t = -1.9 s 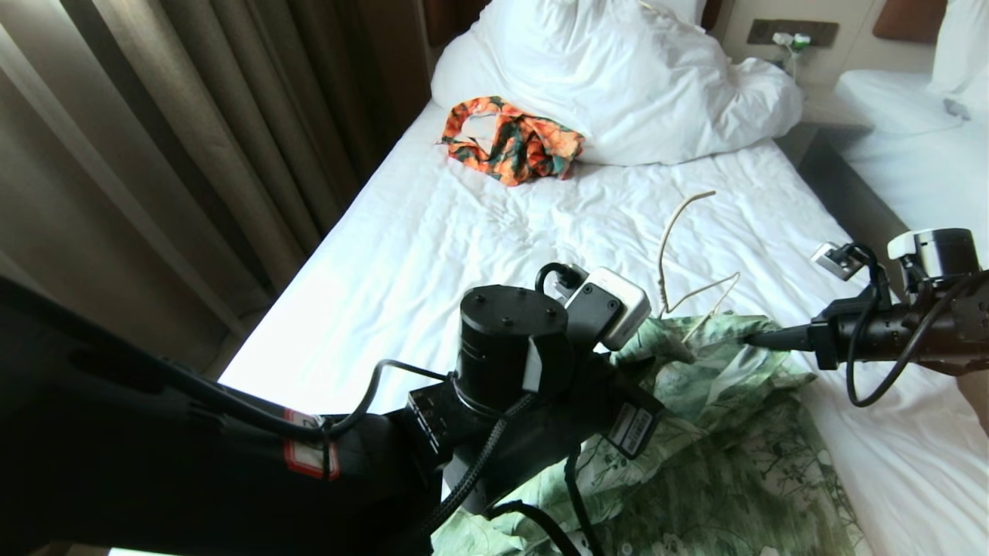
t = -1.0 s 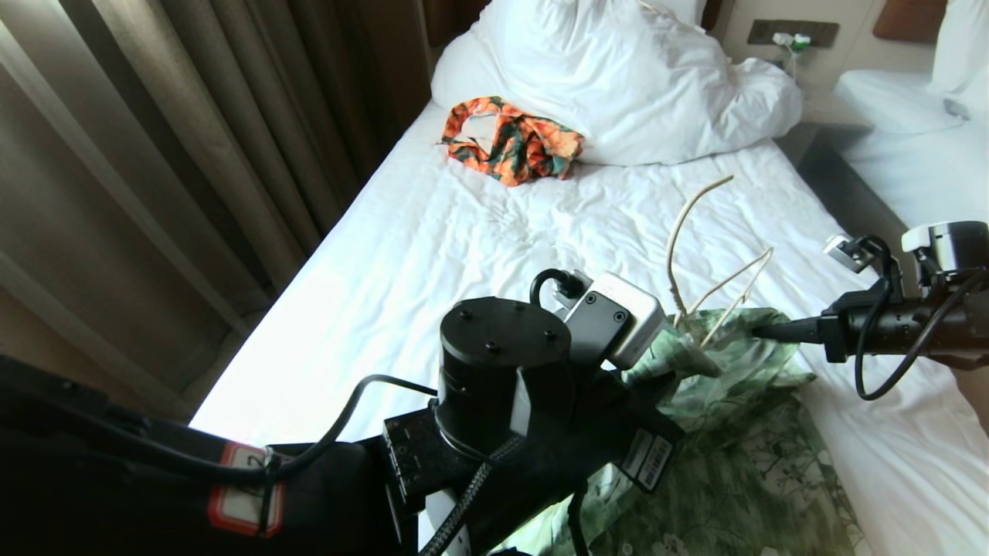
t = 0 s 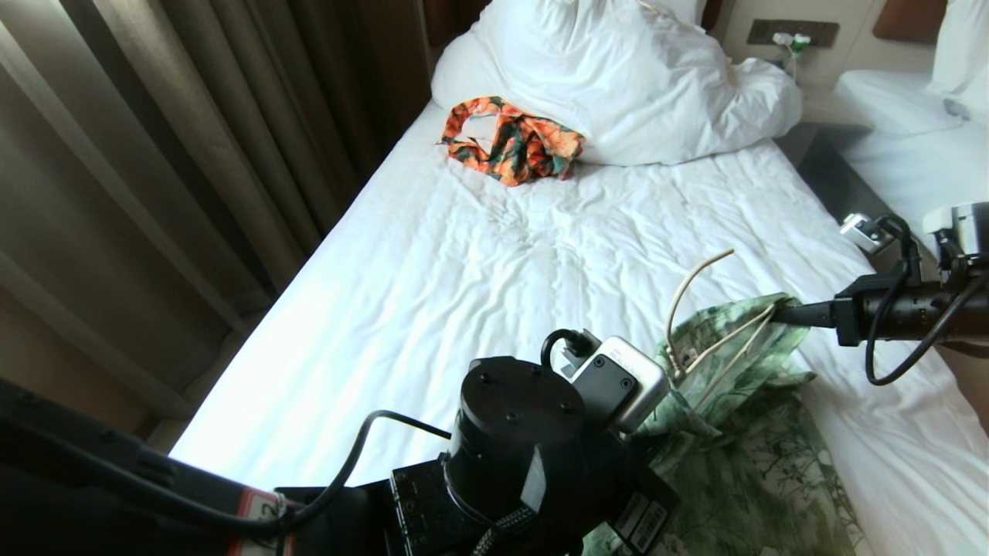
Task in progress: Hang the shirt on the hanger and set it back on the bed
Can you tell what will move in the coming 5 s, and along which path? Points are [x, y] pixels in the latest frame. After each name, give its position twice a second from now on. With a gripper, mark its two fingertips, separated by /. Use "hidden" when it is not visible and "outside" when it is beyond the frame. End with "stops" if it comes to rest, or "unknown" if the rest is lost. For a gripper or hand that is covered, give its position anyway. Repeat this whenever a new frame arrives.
green floral shirt: [714, 448] [719, 443] [725, 442] [725, 439] [724, 430] [725, 416] [723, 402] [750, 385] [774, 370] [787, 361] [795, 355]
cream wire hanger: [680, 395] [680, 393] [684, 404] [686, 402] [693, 387] [712, 367] [742, 340] [775, 307] [806, 276] [827, 264] [841, 255]
robot's left gripper: [655, 424]/[660, 429] [650, 430]/[655, 434] [648, 458]/[653, 463] [647, 452]/[652, 457] [655, 420]/[660, 424] [689, 416]/[695, 420] [731, 385]/[738, 389] [779, 344]/[787, 347] [800, 305]/[810, 308] [827, 296]/[838, 300] [828, 301]/[839, 305]
robot's right gripper: [759, 309]/[760, 309] [767, 294]/[768, 294] [764, 295]/[765, 295] [770, 290]/[771, 290] [767, 278]/[768, 278] [776, 255]/[776, 254] [795, 252]/[795, 251] [850, 246]/[849, 245] [924, 241]/[923, 239] [945, 253]/[923, 222] outside/[953, 194]

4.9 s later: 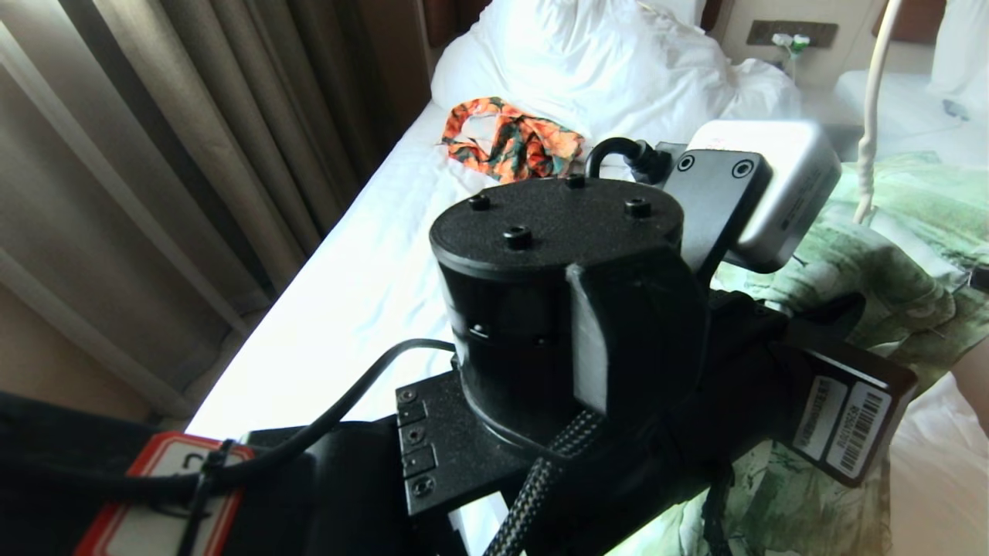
green floral shirt: [796, 355] [792, 353] [791, 358] [786, 367] [780, 374] [776, 378] [776, 379] [774, 381] [768, 383] [750, 388] [717, 398]
cream wire hanger: [842, 255] [836, 257] [835, 261] [829, 268] [824, 281] [819, 281] [823, 282] [833, 282] [838, 281] [839, 280] [840, 273]
robot's left gripper: [830, 296]/[841, 300] [821, 297]/[832, 301] [818, 303]/[829, 307] [816, 311]/[827, 315] [810, 323]/[820, 328] [805, 321]/[815, 325] [805, 320]/[814, 324] [804, 324]/[814, 328] [761, 312]/[853, 358] [683, 292]/[820, 362] [586, 239]/[721, 291]
robot's right gripper: [980, 262]/[933, 206] outside outside [969, 131]/[962, 117] [902, 195]/[885, 128] [762, 221]/[776, 140] [736, 194]/[738, 188] [740, 189]/[742, 183] [746, 181]/[748, 174] [757, 173]/[759, 168] [765, 169]/[767, 164]

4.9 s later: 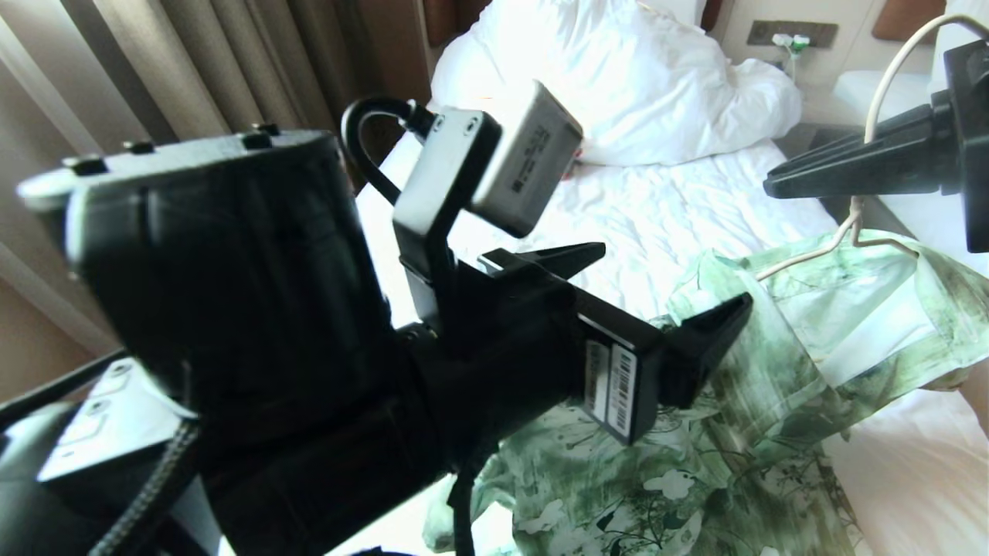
green floral shirt: [719, 398] [709, 393] [705, 386] [704, 362] [711, 347] [701, 328] [691, 308] [694, 298] [699, 289] [699, 291] [690, 314]
cream wire hanger: [841, 275] [839, 262] [838, 249] [827, 196] [828, 173] [831, 157] [834, 141] [842, 126] [850, 111] [848, 115] [804, 151]
robot's left gripper: [599, 248]/[736, 306] [550, 259]/[599, 280] [452, 305]/[454, 306] [380, 335]/[381, 336] [351, 353]/[353, 354] [345, 352]/[346, 352] [347, 349]/[349, 350] [343, 353]/[344, 354] [341, 359]/[342, 360] [341, 351]/[342, 351] [421, 330]/[422, 331]
robot's right gripper: [762, 172]/[764, 166] [770, 132]/[772, 127] [778, 122]/[781, 118] [783, 61]/[787, 57] [787, 20]/[791, 16] outside outside outside outside outside outside

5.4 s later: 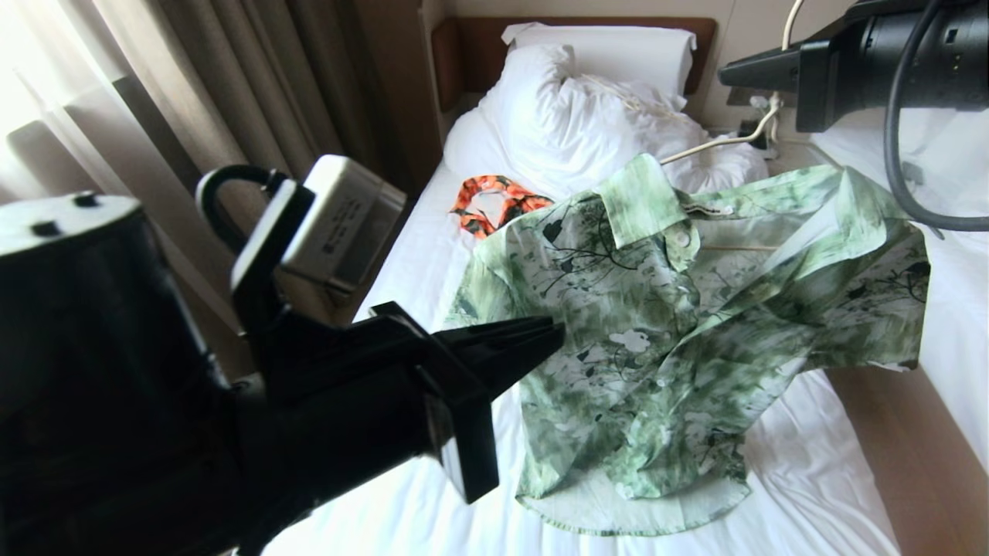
green floral shirt: [674, 329] [663, 344] [669, 344] [671, 349] [669, 352] [658, 357] [646, 362] [629, 358] [633, 356] [650, 364] [661, 378]
cream wire hanger: [751, 176] [718, 194] [721, 188] [726, 200] [722, 209] [717, 214] [712, 218] [701, 227] [692, 229] [687, 230] [680, 244]
robot's left gripper: [547, 326]/[555, 330] [594, 275]/[666, 294] [597, 287]/[689, 305] [587, 257]/[684, 267] [592, 244]/[686, 251] [633, 250]/[637, 250] [598, 261]/[599, 262] [472, 302]/[473, 303] [434, 321]/[436, 321] [433, 313]/[459, 319] [423, 329]/[437, 332]
robot's right gripper: [713, 61]/[718, 58] [674, 109]/[679, 107] [686, 101]/[691, 98] [690, 111]/[694, 108] [687, 123]/[691, 120] [681, 129]/[685, 126] [689, 130]/[693, 127] [684, 138]/[688, 135] [681, 137]/[685, 135] [671, 143]/[676, 140] [659, 165]/[663, 162]

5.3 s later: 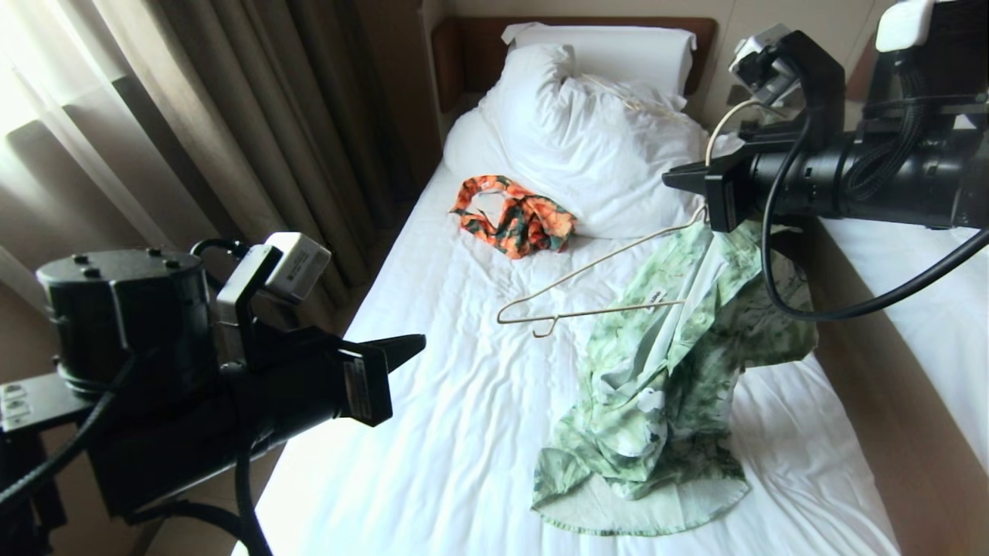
green floral shirt: [668, 386] [668, 389] [658, 408] [647, 431] [635, 454] stops
cream wire hanger: [677, 252] [674, 263] [663, 287] [650, 313] [637, 340] [647, 391] [658, 442] [656, 454] [654, 467] [652, 479] [652, 479]
robot's left gripper: [417, 341]/[418, 342] [420, 359]/[421, 359] [459, 374]/[460, 374] [450, 381]/[451, 382] [433, 387]/[435, 387] [421, 389]/[422, 389] [415, 393]/[416, 393] [404, 391]/[405, 392] [385, 387]/[386, 388] [369, 386]/[370, 386] [349, 388]/[351, 389]
robot's right gripper: [658, 168]/[662, 166] [654, 182]/[658, 179] [651, 191]/[655, 189] [638, 216]/[642, 216] [642, 261]/[646, 260] [643, 321]/[647, 320] [634, 372]/[637, 371] [632, 391]/[635, 389] [638, 408]/[644, 406] [626, 412]/[659, 397] [660, 402]/[661, 402]

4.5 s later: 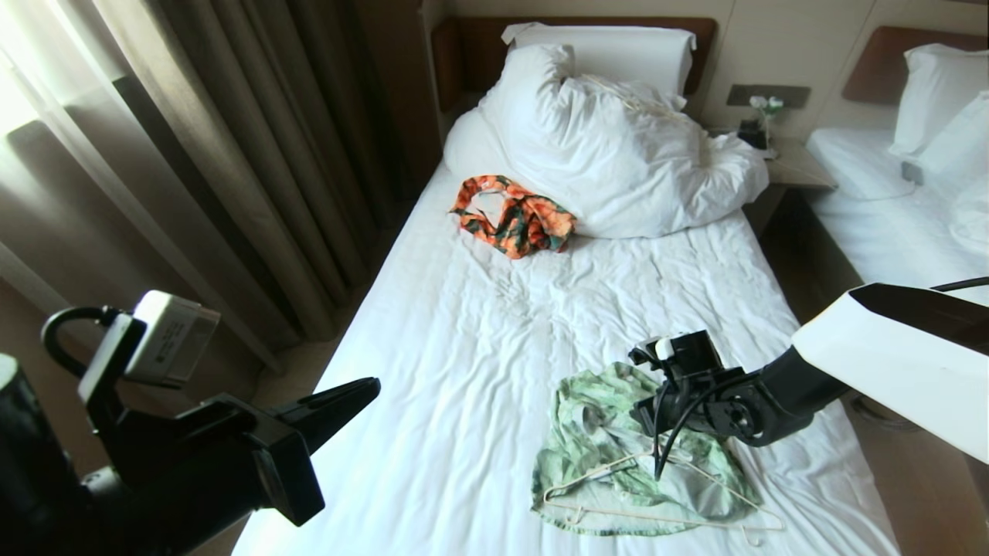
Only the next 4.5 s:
robot's left gripper: [370, 386]/[371, 386] [350, 388]/[352, 388] [283, 368]/[284, 369] [145, 354]/[147, 354] outside outside outside outside outside outside
robot's right gripper: [626, 411]/[658, 397] [658, 403]/[659, 402] [704, 374]/[705, 373] [792, 346]/[794, 346] [939, 348]/[941, 348] outside outside outside outside outside

